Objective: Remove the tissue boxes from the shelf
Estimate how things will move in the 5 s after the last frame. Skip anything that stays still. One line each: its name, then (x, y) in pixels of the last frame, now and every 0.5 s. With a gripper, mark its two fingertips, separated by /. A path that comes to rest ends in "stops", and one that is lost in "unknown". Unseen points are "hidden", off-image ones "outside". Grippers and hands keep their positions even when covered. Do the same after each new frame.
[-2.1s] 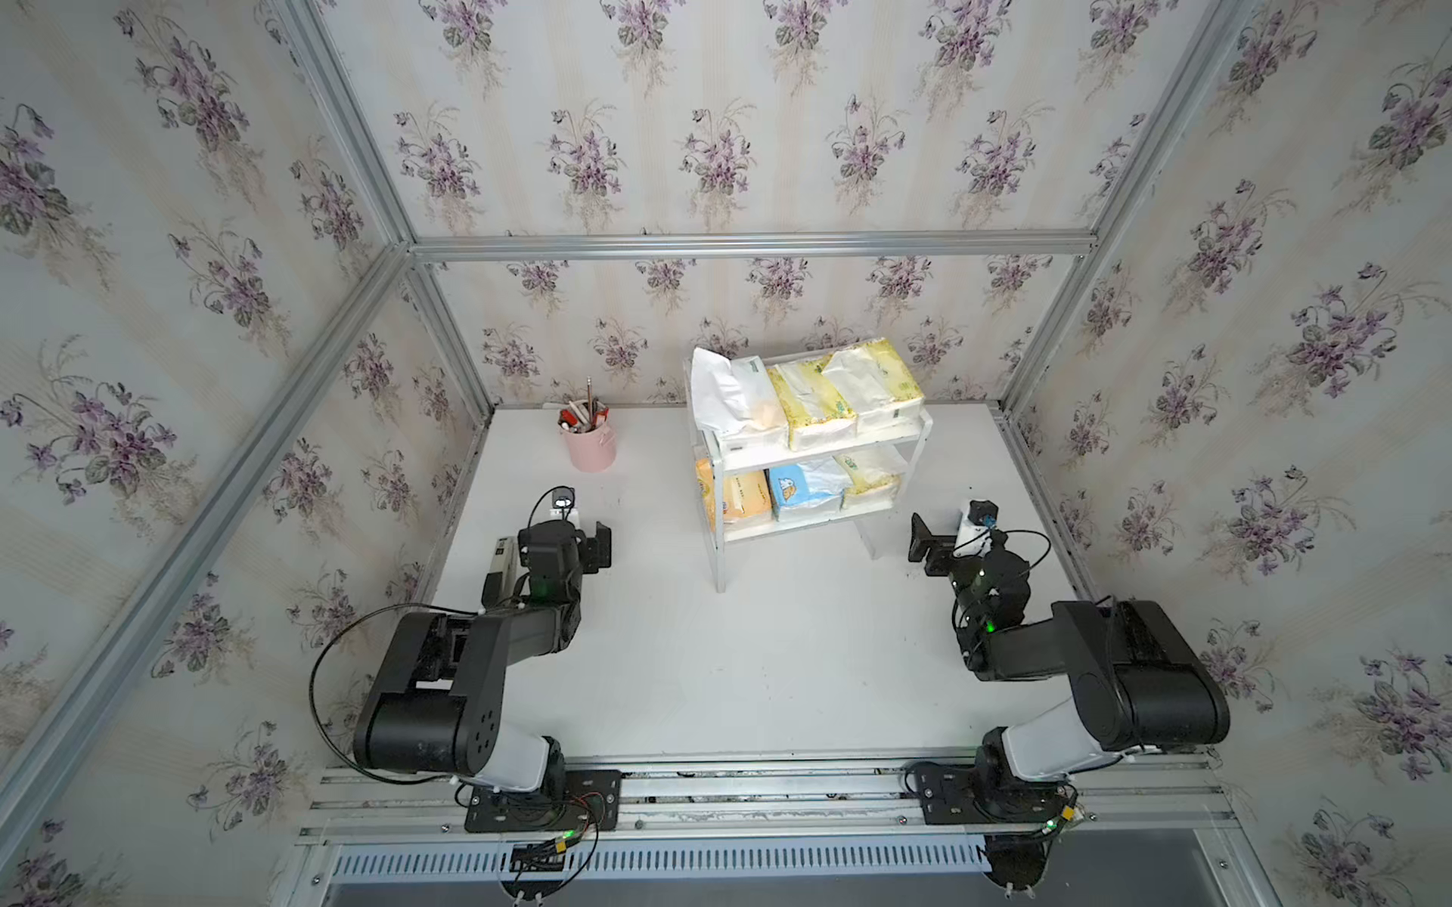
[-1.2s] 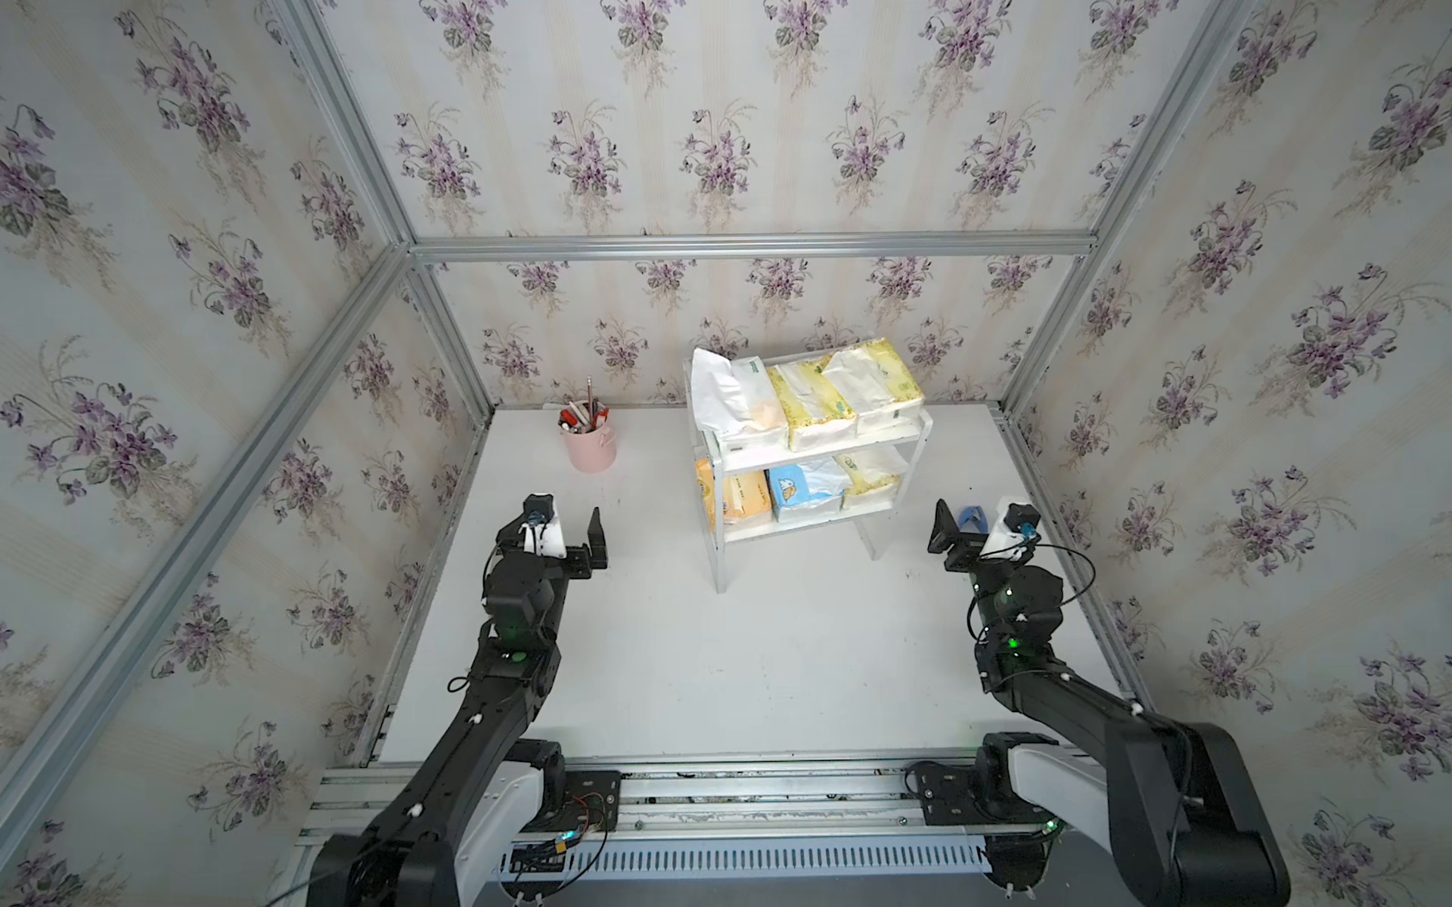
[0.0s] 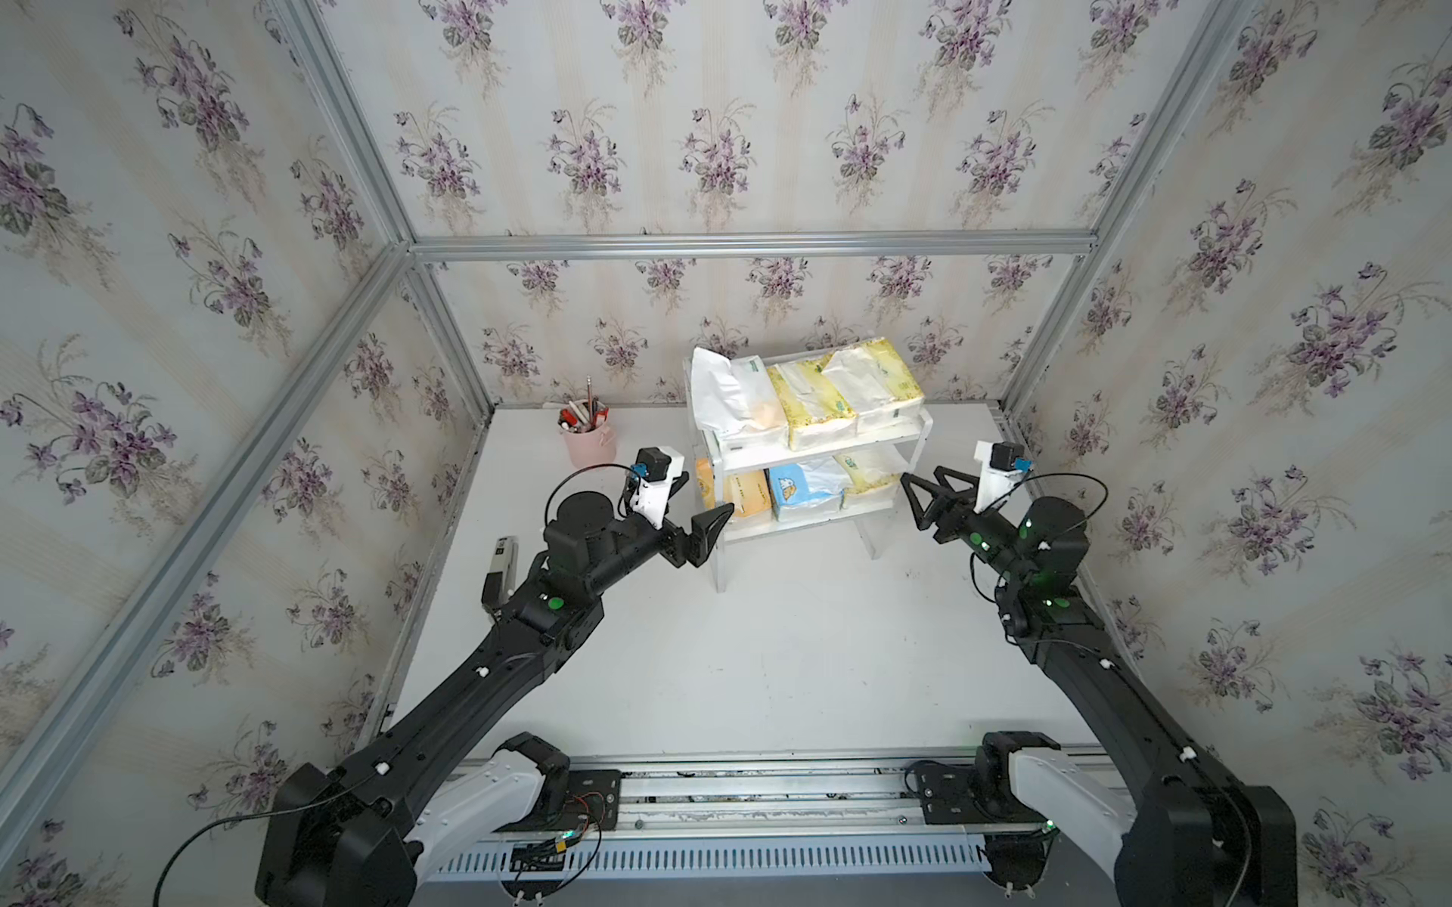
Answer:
white two-tier shelf: (805, 456) (818, 431) (830, 406) (833, 401) (842, 415) (842, 415) (842, 415) (834, 415) (818, 408) (801, 397) (801, 397)
yellow tissue pack with white tissue: (874, 383) (879, 372) (884, 361) (885, 358) (896, 374) (896, 374) (896, 374) (895, 371) (883, 356) (864, 333) (864, 333)
yellow tissue pack: (812, 399) (820, 370) (829, 341) (830, 336) (837, 351) (837, 351) (837, 351) (833, 353) (821, 348) (805, 338) (805, 338)
white tissue pack: (742, 406) (762, 359) (783, 313) (787, 304) (792, 317) (792, 317) (792, 317) (784, 322) (764, 327) (740, 331) (740, 331)
blue tissue pack: (805, 483) (807, 452) (810, 421) (810, 415) (819, 429) (819, 429) (819, 429) (816, 430) (805, 426) (789, 417) (789, 417)
orange tissue pack: (735, 492) (748, 442) (762, 391) (765, 381) (769, 395) (769, 395) (769, 395) (764, 399) (743, 402) (715, 404) (715, 404)
yellow tissue pack: (864, 469) (860, 457) (856, 445) (855, 442) (864, 458) (864, 458) (864, 458) (867, 455) (863, 440) (853, 417) (853, 417)
robot's left gripper: (690, 476)/(732, 507) (701, 478)/(714, 487) (677, 466)/(687, 471) (657, 458)/(691, 474) (670, 434)/(719, 463) (702, 393)/(744, 420) (722, 359)/(750, 379) (735, 378)/(740, 382) (714, 401)/(719, 405) (691, 396)/(719, 414) (641, 419)/(693, 442)
robot's right gripper: (904, 476)/(936, 470) (894, 461)/(904, 458) (862, 455)/(865, 453) (857, 455)/(860, 453) (874, 471)/(877, 469) (870, 495)/(892, 483) (870, 489)/(892, 479) (877, 476)/(892, 471) (882, 447)/(892, 444) (873, 424)/(894, 419) (904, 441)/(946, 431)

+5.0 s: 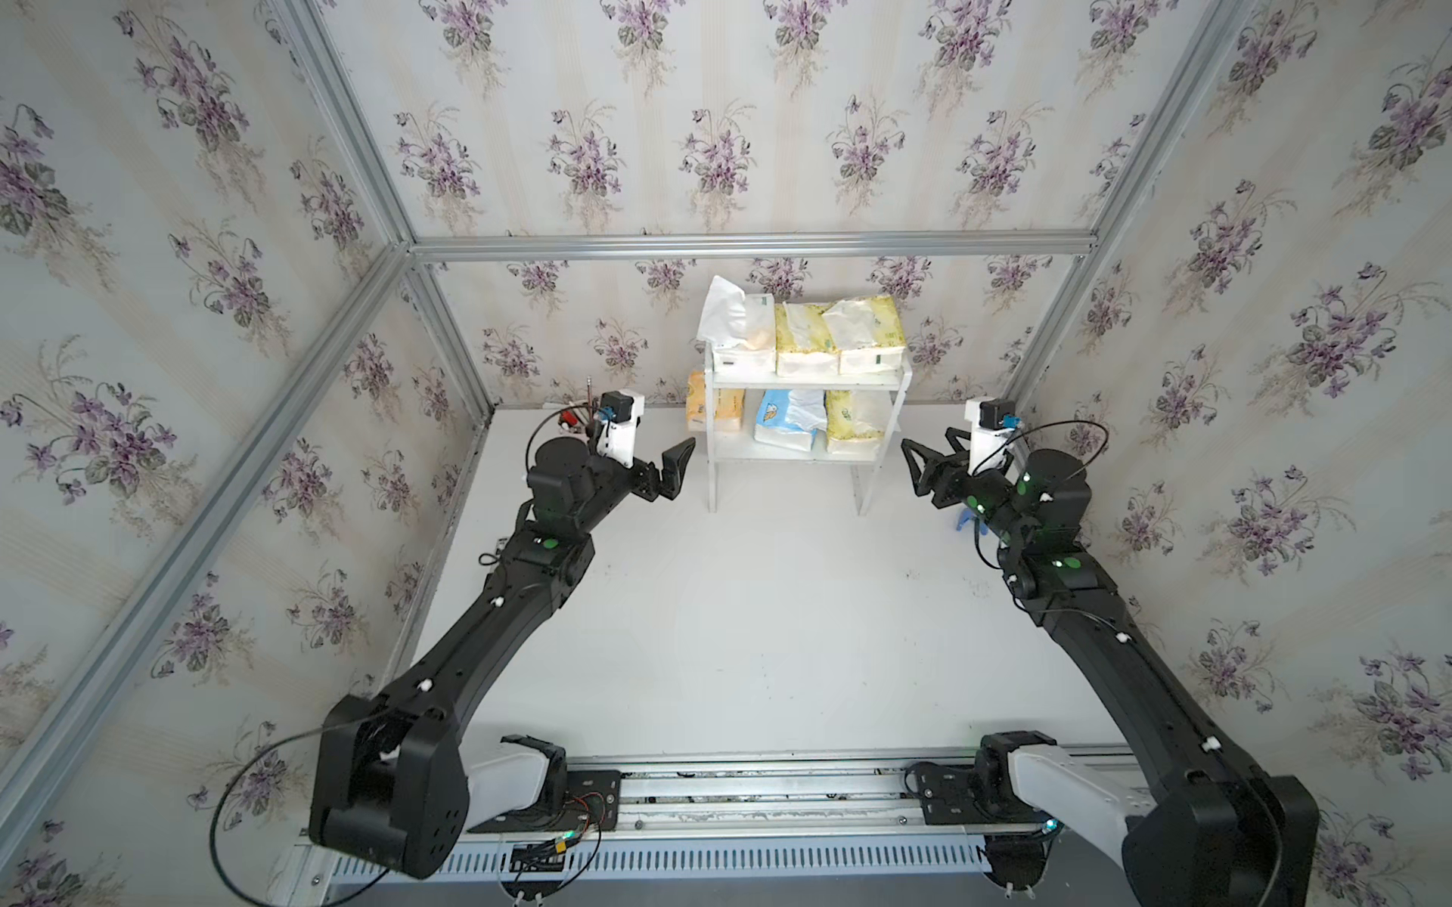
yellow tissue pack with white tissue: (864, 333) (864, 333) (863, 333) (864, 325) (881, 318) (857, 419) (748, 542) (705, 558) (678, 572) stops
robot's left gripper: (641, 419)/(693, 442) (605, 491)/(660, 498) (594, 521)/(650, 524) (591, 521)/(648, 525) (584, 521)/(642, 522) (569, 518)/(628, 510) (547, 531)/(606, 515) (544, 541)/(602, 522) (544, 545)/(601, 526) (532, 539)/(594, 522) (560, 524)/(618, 510)
robot's right gripper: (904, 441)/(946, 431) (917, 356)/(950, 361) (883, 334)/(907, 341) (882, 336)/(885, 337) (917, 311)/(921, 313) (899, 431)/(901, 432) (770, 554)/(772, 556) (721, 570)/(722, 571) (697, 574)/(702, 579) (702, 560)/(715, 571) (740, 480)/(773, 467)

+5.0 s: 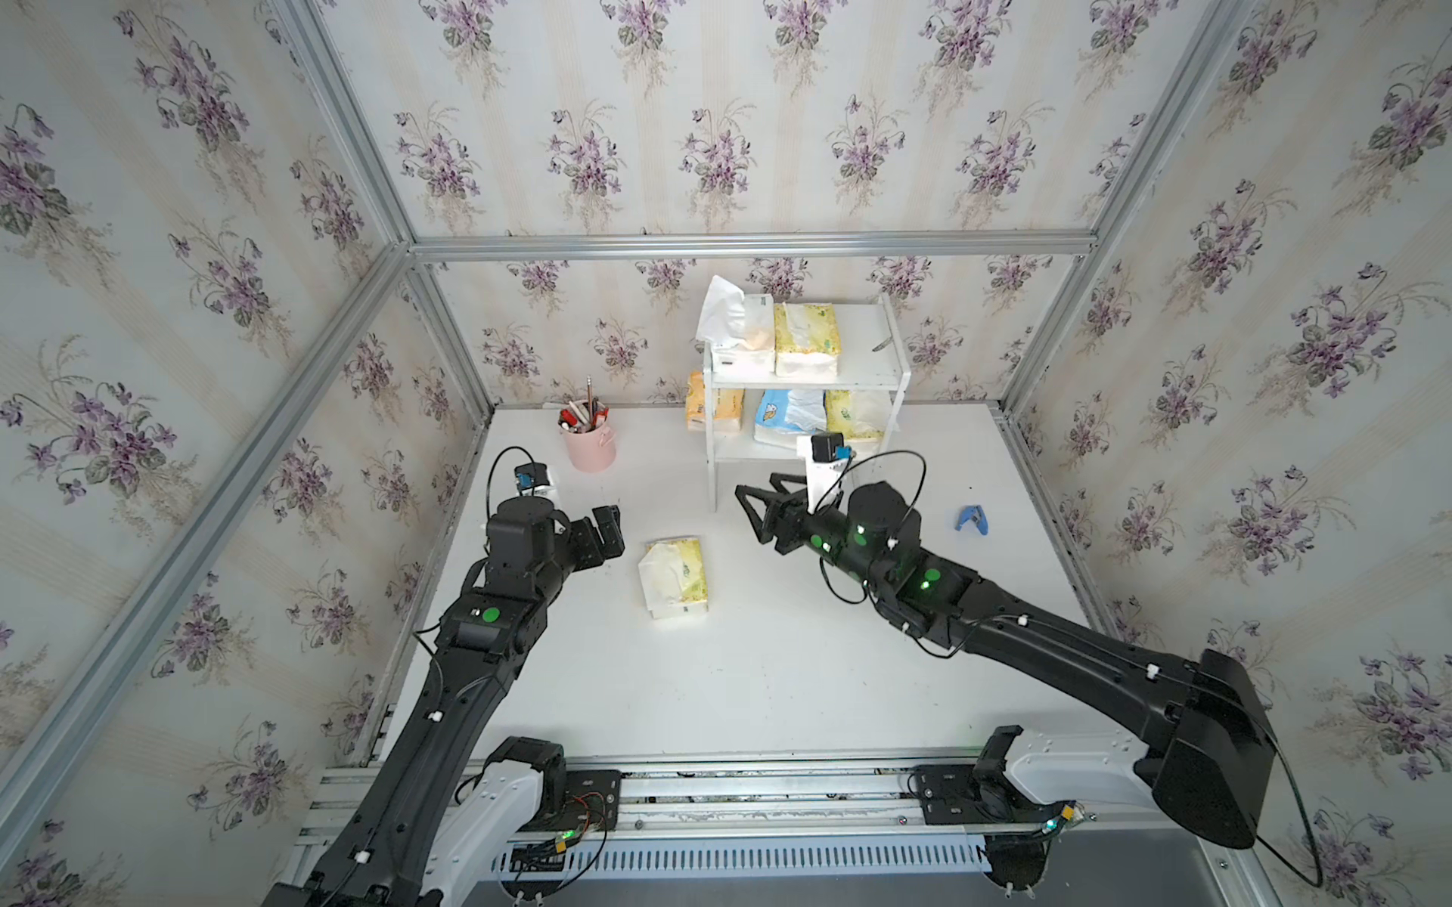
yellow tissue pack: (805, 338) (805, 338) (811, 340) (820, 344) (830, 348) (864, 378) (835, 499) (778, 557) (748, 571) stops
robot's left gripper: (558, 525)/(616, 510) (583, 534)/(637, 521) (586, 543)/(639, 530) (586, 543)/(639, 530) (584, 542)/(638, 530) (581, 539)/(635, 526) (572, 533)/(627, 519) stops
robot's right gripper: (737, 489)/(770, 478) (841, 366)/(872, 366) (838, 324)/(855, 332) (827, 332)/(838, 339) (847, 342)/(849, 343) (895, 369)/(897, 370) (863, 490)/(865, 491) (795, 550)/(796, 551) (768, 562)/(769, 563) (764, 570)/(764, 572) (768, 556)/(774, 565)

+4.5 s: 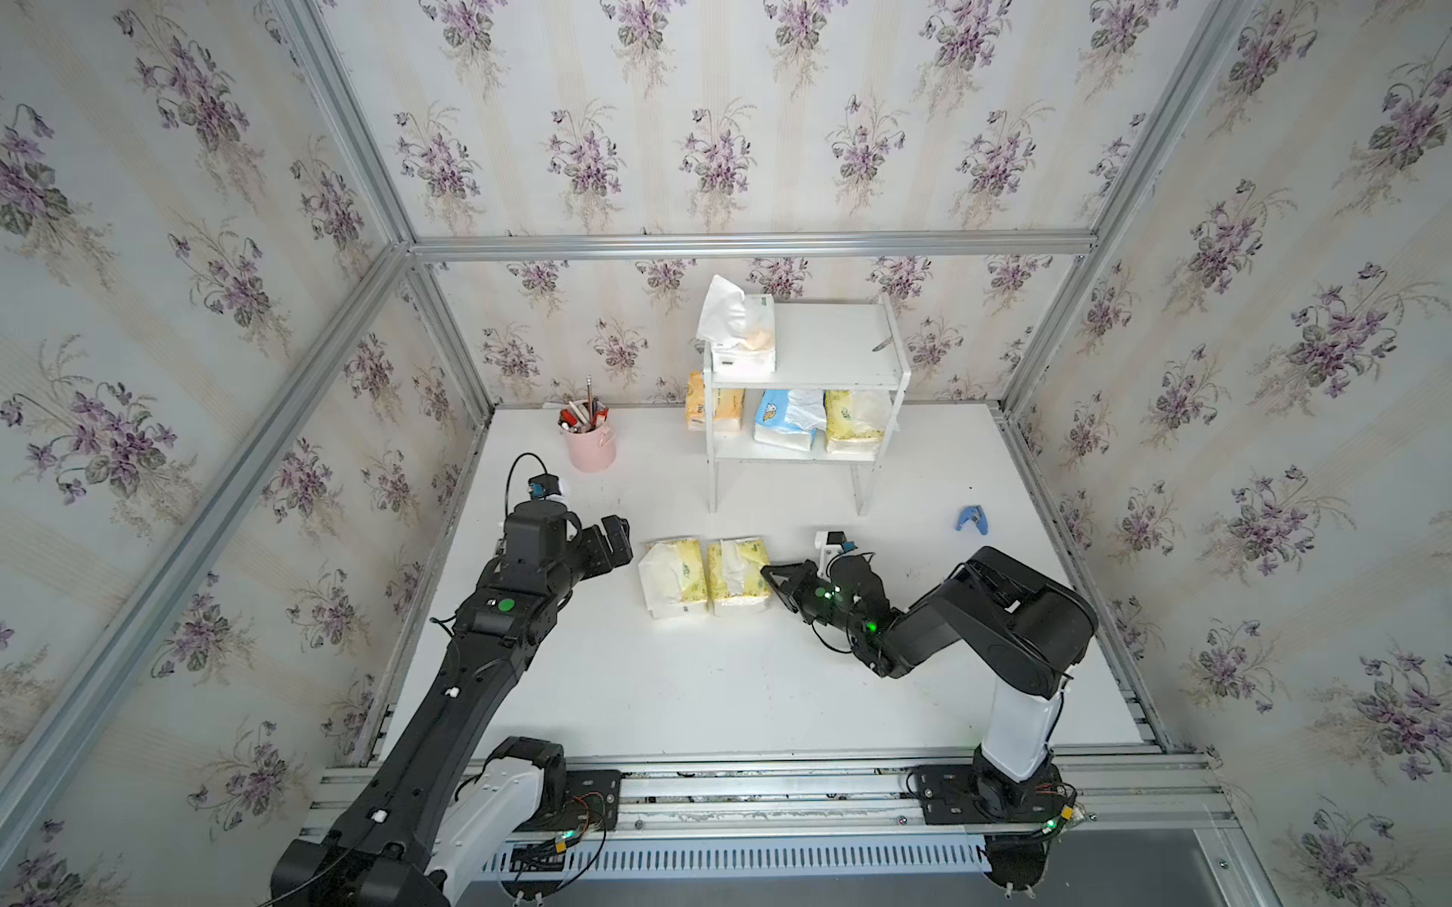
white tissue pack: (740, 331) (740, 331) (740, 331) (740, 331) (740, 331) (740, 331) (740, 331) (741, 331) (755, 347) (790, 391) (825, 468)
robot's left gripper: (571, 541)/(625, 524) (568, 533)/(623, 518) (586, 521)/(639, 510) (595, 526)/(646, 515) (594, 529)/(645, 518) (595, 534)/(645, 521) (595, 536)/(645, 523) (594, 536)/(644, 524) (593, 534)/(644, 522) (595, 523)/(646, 511) (616, 522)/(665, 514)
robot's right gripper: (764, 570)/(765, 572) (769, 555)/(776, 563) (796, 502)/(818, 506) (787, 414)/(839, 401) (791, 336)/(838, 339) (768, 323)/(804, 332) (761, 326)/(781, 334) (763, 332)/(771, 335) (783, 341)/(785, 342) (821, 377)/(823, 377) (858, 469)/(860, 469)

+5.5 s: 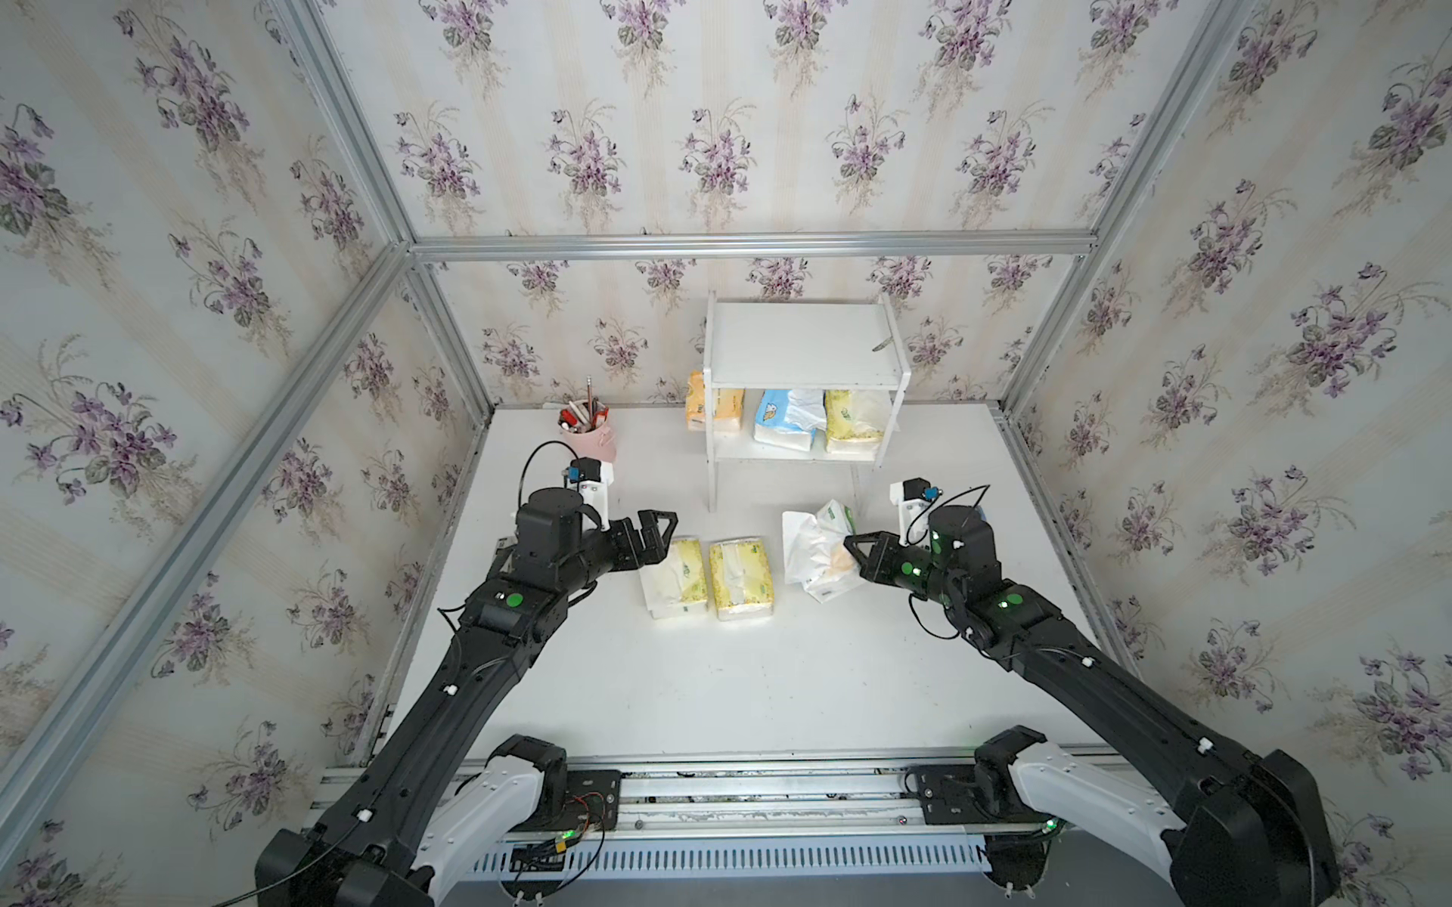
blue tissue pack: (789, 417) (789, 417) (789, 417) (789, 417) (789, 417) (789, 417) (789, 417) (789, 417) (789, 417) (792, 426) (790, 468)
robot's left gripper: (626, 524)/(675, 518) (631, 526)/(681, 519) (629, 525)/(679, 519) (616, 528)/(668, 521) (585, 548)/(640, 535) (571, 565)/(627, 547) (568, 573)/(623, 554) (569, 573)/(624, 554) (570, 574)/(625, 555) (578, 570)/(632, 552) (631, 546)/(672, 528)
robot's right gripper: (847, 540)/(848, 541) (840, 565)/(841, 565) (830, 574)/(837, 577) (837, 549)/(856, 552) (798, 523)/(820, 503) (765, 469)/(781, 440) (760, 449)/(767, 424) (771, 446)/(775, 424) (776, 439)/(776, 437) (779, 455)/(779, 452) (781, 495)/(782, 492)

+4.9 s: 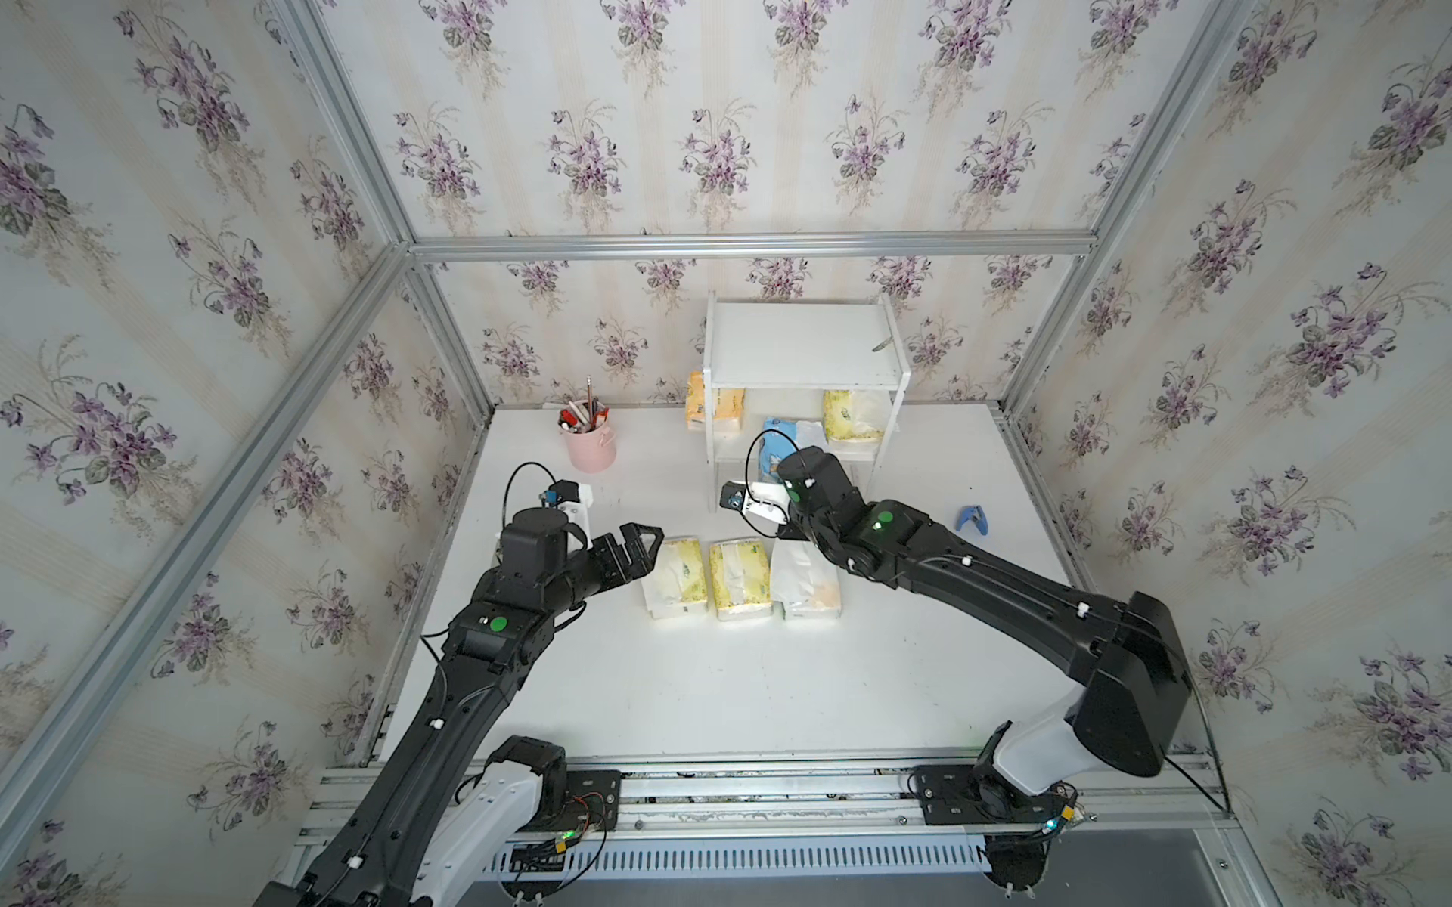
blue tissue pack: (792, 451) (780, 533) (782, 541) (778, 538) (771, 531) (736, 567) (709, 629) (705, 673) (703, 671) (679, 673) (669, 673)
robot's left gripper: (616, 550)/(661, 533) (682, 538)/(709, 517) (729, 558)/(755, 533) (742, 555)/(765, 532) (740, 546)/(749, 540) (706, 569)/(718, 566) (673, 646)/(687, 646) (676, 678)/(693, 674) (669, 679)/(691, 674) (646, 668)/(684, 661) (620, 636)/(672, 627)
robot's right gripper: (782, 483)/(783, 481) (780, 544)/(780, 542) (777, 558)/(778, 555) (769, 562)/(770, 559) (762, 579)/(764, 567) (772, 547)/(787, 514) (810, 491)/(852, 459) (818, 484)/(875, 451) (818, 485)/(876, 451) (816, 489)/(873, 454) (807, 507)/(854, 463)

